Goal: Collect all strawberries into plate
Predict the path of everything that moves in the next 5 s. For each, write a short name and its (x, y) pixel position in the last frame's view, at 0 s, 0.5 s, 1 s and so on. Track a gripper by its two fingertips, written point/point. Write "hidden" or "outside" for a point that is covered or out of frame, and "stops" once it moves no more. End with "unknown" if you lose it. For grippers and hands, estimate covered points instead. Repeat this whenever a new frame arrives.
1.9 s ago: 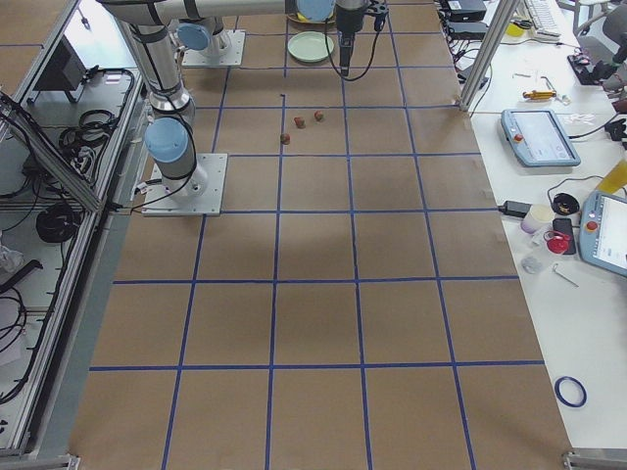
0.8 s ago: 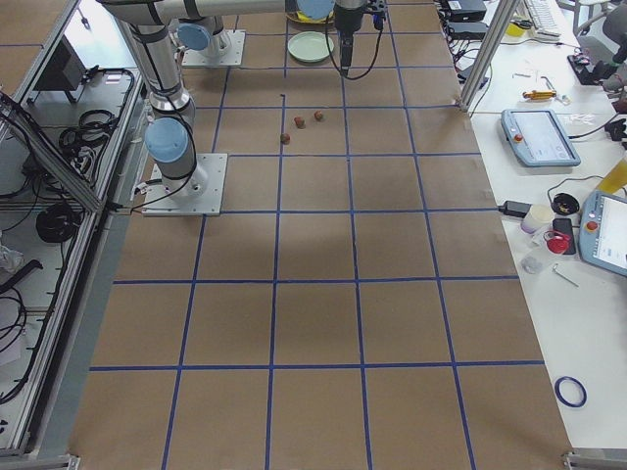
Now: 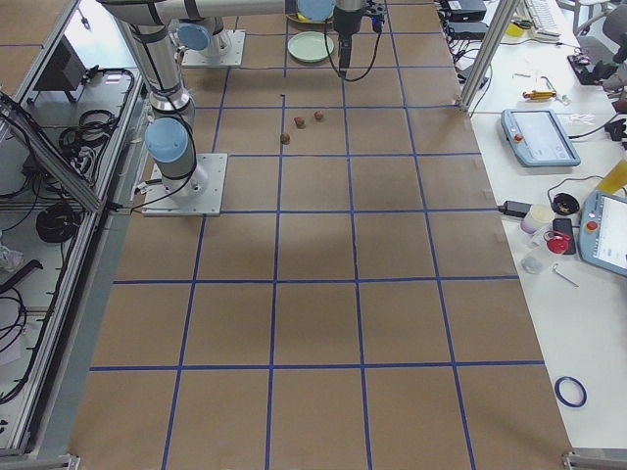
red strawberry: (285, 139) (285, 139) (285, 139) (285, 139) (285, 139) (285, 139) (289, 133) (308, 109) (316, 92) (315, 80) (315, 72)
robot's right gripper: (342, 58)/(342, 76) (341, 59)/(341, 77) (323, 84)/(323, 101) (303, 115)/(305, 131) (287, 127)/(290, 143) (284, 131)/(287, 144) (289, 133)/(290, 138) (313, 107)/(314, 113) (322, 83)/(321, 90) (321, 72)/(320, 78) (316, 75)/(316, 90)

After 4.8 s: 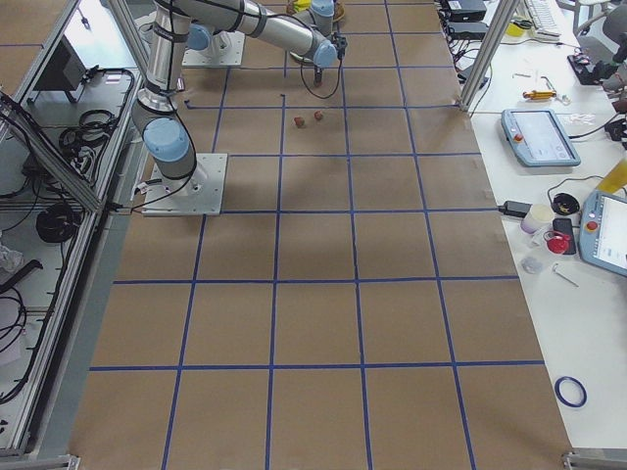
red strawberry: (318, 116) (318, 116) (318, 116) (319, 115) (321, 112) (320, 105) (318, 96) (317, 90) (317, 90) hidden (317, 90)
robot's right gripper: (317, 74)/(317, 85) (314, 86)/(316, 101) (317, 99)/(319, 113) (317, 107)/(319, 119) (319, 113)/(320, 118) (325, 93)/(324, 100) (319, 86)/(318, 93) (313, 90)/(314, 105) (304, 110)/(306, 122) (299, 117)/(300, 127) (300, 120)/(301, 125)

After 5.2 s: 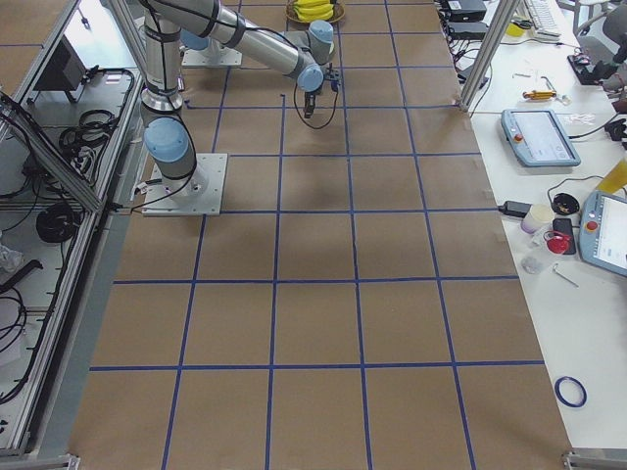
red strawberry: (308, 113) (314, 105) (317, 100) stops
robot's left gripper: outside/(333, 5) outside/(333, 4) outside/(333, 4) outside/(334, 2) outside/(335, 1) outside/(334, 3) outside/(334, 5) outside/(334, 8) (327, 30)/(328, 43) (316, 59)/(317, 72) (316, 67)/(316, 75)
robot's right gripper: (308, 109)/(308, 114) (318, 97)/(317, 103) (322, 91)/(321, 108) (328, 99)/(327, 116) (330, 105)/(331, 122) (345, 81)/(346, 101) (344, 74)/(346, 93) (336, 75)/(338, 94) stops

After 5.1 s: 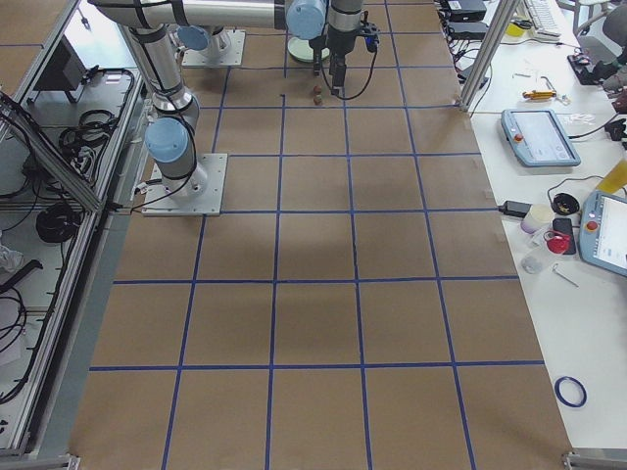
red strawberry: (315, 72) (308, 65) (302, 58) (296, 50) stops
red strawberry: (317, 90) (317, 90) (317, 90) (317, 90) (317, 90) (317, 90) (321, 76) (319, 65) (315, 56) (310, 48) hidden
robot's left gripper: (316, 68)/(316, 74) (322, 51)/(321, 56) (313, 44)/(311, 52) (321, 47)/(320, 62) (321, 68)/(323, 82) (320, 79)/(320, 91) (323, 77)/(322, 82) (320, 47)/(318, 53) (317, 42)/(315, 52) (322, 58)/(323, 73) (319, 82)/(320, 96)

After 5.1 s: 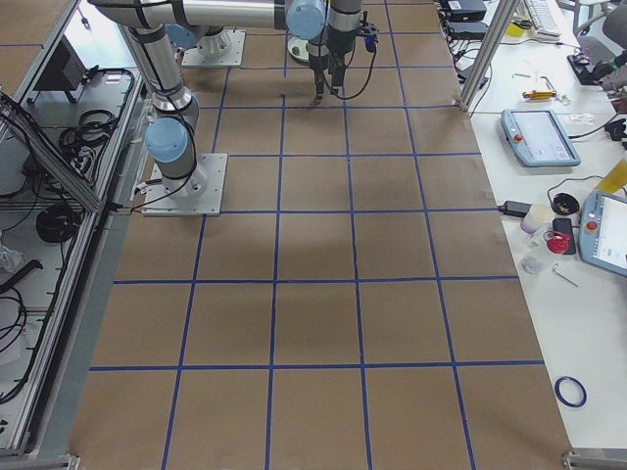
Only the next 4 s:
red strawberry: (317, 100) (319, 94) (318, 81) (307, 59) (304, 52) stops
robot's left gripper: (318, 85)/(320, 98) (317, 93)/(318, 101) (324, 74)/(324, 79) (317, 47)/(316, 52) (315, 41)/(314, 53) (335, 21)/(336, 36) outside/(345, 0) outside outside
robot's right gripper: (332, 75)/(334, 94) (332, 75)/(334, 94) (332, 75)/(334, 94) (332, 76)/(334, 94) (332, 75)/(334, 94) (332, 75)/(334, 94) (333, 76)/(335, 94) (342, 73)/(344, 92) (344, 71)/(347, 90)

